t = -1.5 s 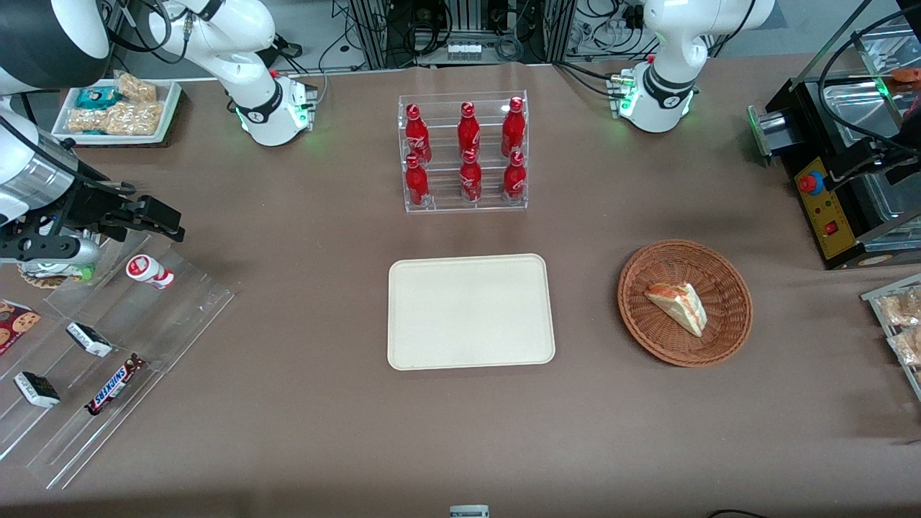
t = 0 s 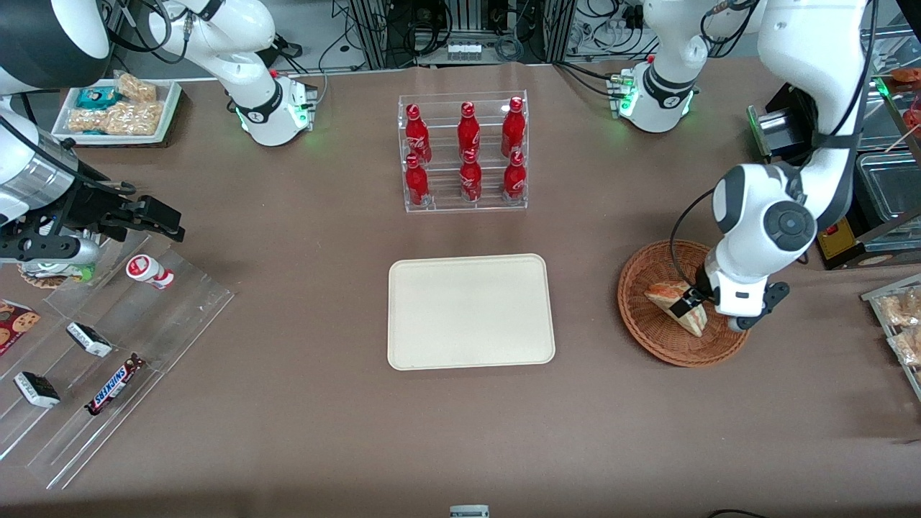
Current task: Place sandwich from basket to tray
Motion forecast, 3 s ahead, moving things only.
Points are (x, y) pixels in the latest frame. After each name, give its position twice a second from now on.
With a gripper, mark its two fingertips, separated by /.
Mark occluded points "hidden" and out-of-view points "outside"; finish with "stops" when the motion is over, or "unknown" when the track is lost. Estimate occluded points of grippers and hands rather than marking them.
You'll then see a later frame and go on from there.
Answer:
triangular sandwich: (679, 307) (616, 305) (552, 303) (496, 305) (479, 318) stops
right gripper: (682, 307)/(719, 315) (613, 304)/(646, 310) (544, 302)/(572, 305) (484, 304)/(508, 304) (466, 319)/(495, 319) (518, 307)/(556, 310) (688, 273)/(728, 286)

